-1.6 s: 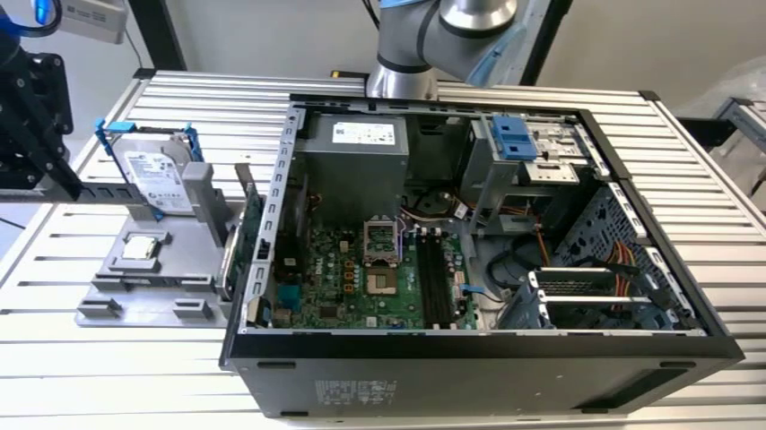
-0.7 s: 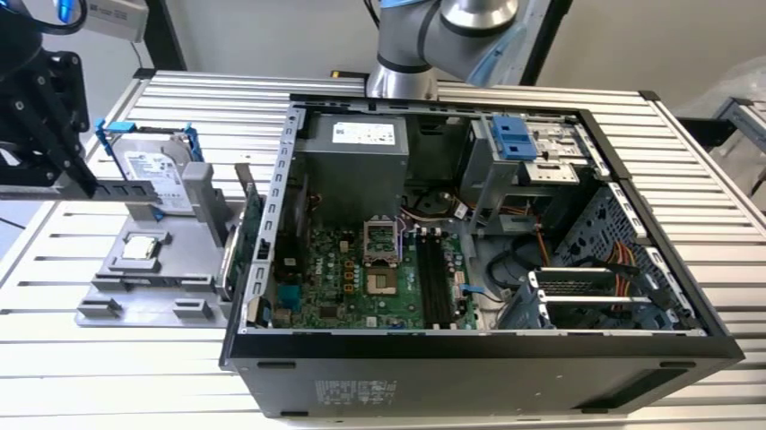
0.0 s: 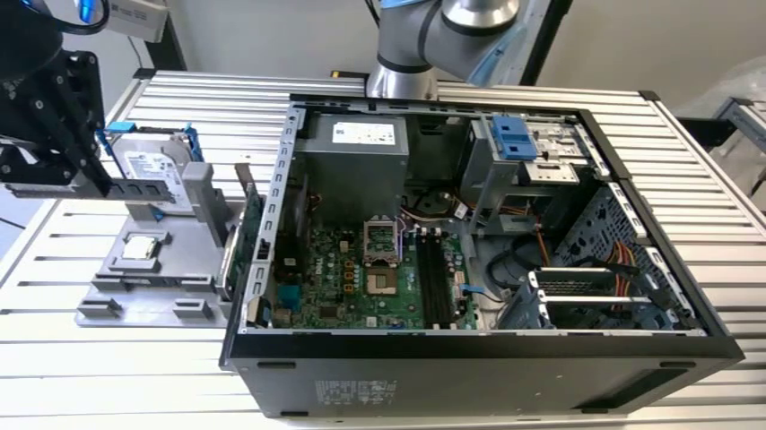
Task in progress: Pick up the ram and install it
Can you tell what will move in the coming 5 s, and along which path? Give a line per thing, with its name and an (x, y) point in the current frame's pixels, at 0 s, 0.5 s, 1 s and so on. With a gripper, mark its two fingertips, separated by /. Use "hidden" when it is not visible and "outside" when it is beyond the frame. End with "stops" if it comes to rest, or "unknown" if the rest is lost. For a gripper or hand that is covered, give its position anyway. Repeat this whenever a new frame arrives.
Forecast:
RAM stick: (90, 189) (98, 188) (105, 187) (111, 186) (116, 185) (122, 184) (129, 184) (136, 184) (143, 184) (152, 184) (162, 184)
gripper: (99, 188)/(99, 188) (107, 187)/(107, 187) (114, 185)/(114, 185) (123, 184)/(123, 184) (130, 183)/(130, 183) (130, 183)/(130, 183) (132, 182)/(132, 182) (139, 182)/(139, 182) (149, 182)/(149, 182) (163, 182)/(163, 182) (177, 182)/(177, 182)

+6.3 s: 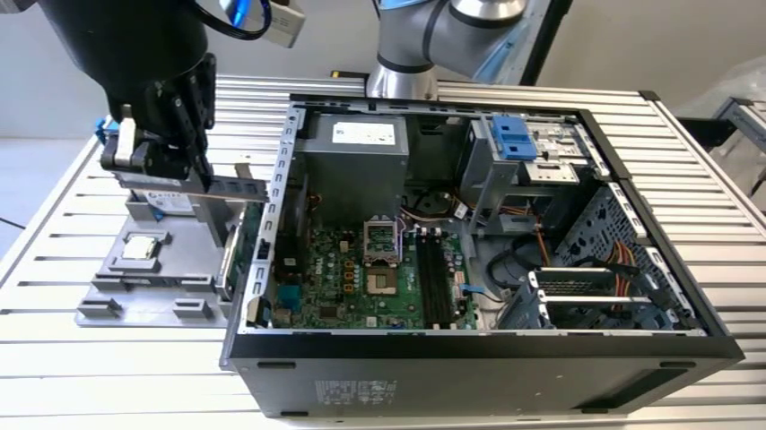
RAM stick: (190, 185) (199, 185) (207, 185) (214, 184) (217, 184) (220, 184) (222, 184) (224, 184) (226, 184) (229, 184) (233, 183)
gripper: (200, 184)/(200, 184) (208, 183)/(208, 183) (218, 183)/(218, 183) (224, 183)/(224, 183) (227, 183)/(227, 183) (229, 183)/(229, 183) (232, 183)/(232, 183) (234, 182)/(234, 182) (235, 182)/(235, 182) (241, 182)/(241, 182) (245, 181)/(245, 181)

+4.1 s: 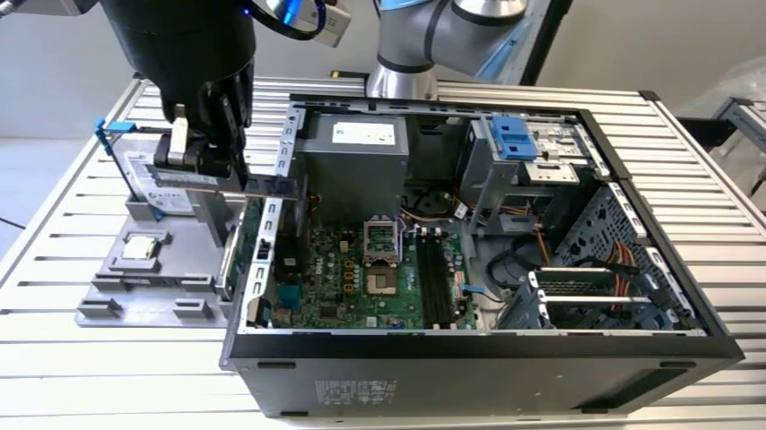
RAM stick: (226, 184) (230, 183) (234, 183) (240, 183) (247, 183) (254, 183) (260, 182) (267, 182) (271, 182) (276, 181) (281, 180)
gripper: (236, 182)/(236, 182) (242, 182)/(242, 182) (246, 181)/(246, 181) (250, 181)/(250, 181) (258, 181)/(258, 181) (265, 182)/(265, 182) (271, 182)/(271, 182) (276, 181)/(276, 181) (280, 181)/(280, 181) (285, 180)/(285, 180) (291, 180)/(291, 180)

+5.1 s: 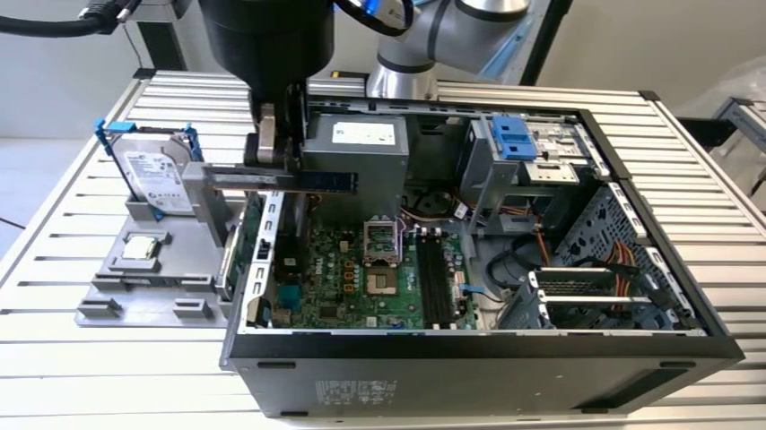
RAM stick: (283, 180) (288, 180) (292, 179) (299, 179) (306, 179) (314, 179) (321, 179) (326, 178) (331, 178) (335, 178) (338, 177)
gripper: (292, 180)/(292, 180) (296, 180)/(296, 180) (301, 180)/(301, 180) (308, 180)/(308, 180) (315, 179)/(315, 179) (323, 179)/(323, 179) (331, 179)/(331, 179) (336, 179)/(336, 179) (341, 179)/(341, 179) (346, 178)/(346, 178) (349, 178)/(349, 178)

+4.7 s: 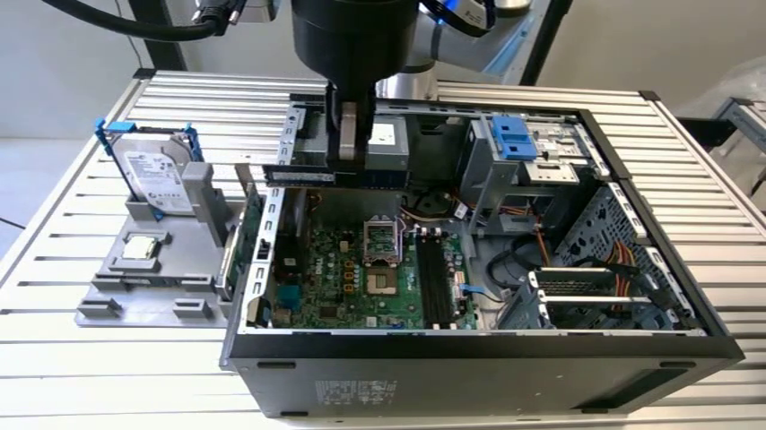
RAM stick: (336, 178) (340, 177) (342, 176) (343, 174) (346, 174) (348, 173) (350, 172) (355, 171) (363, 170) (372, 170) (379, 169)
gripper: (347, 178)/(347, 178) (350, 177)/(350, 177) (351, 177)/(351, 177) (353, 176)/(353, 176) (354, 175)/(354, 175) (357, 174)/(357, 174) (359, 173)/(359, 173) (363, 171)/(363, 171) (372, 171)/(372, 171) (381, 171)/(381, 171) (387, 171)/(387, 171)

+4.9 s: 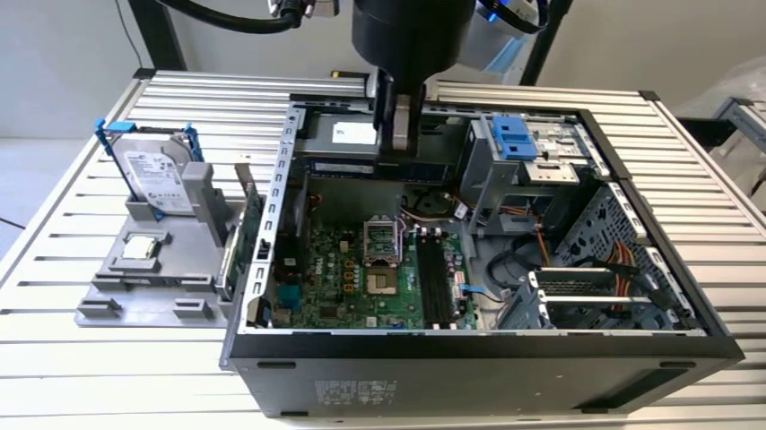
RAM stick: (378, 170) (384, 169) (390, 168) (396, 168) (403, 168) (409, 168) (415, 167) (422, 167) (430, 166) (437, 165) (442, 165)
gripper: (386, 171)/(386, 171) (392, 170)/(392, 170) (399, 170)/(399, 170) (404, 170)/(404, 170) (411, 170)/(411, 170) (416, 169)/(416, 169) (421, 169)/(421, 169) (428, 168)/(428, 168) (436, 167)/(436, 167) (444, 166)/(444, 166) (453, 166)/(453, 166)

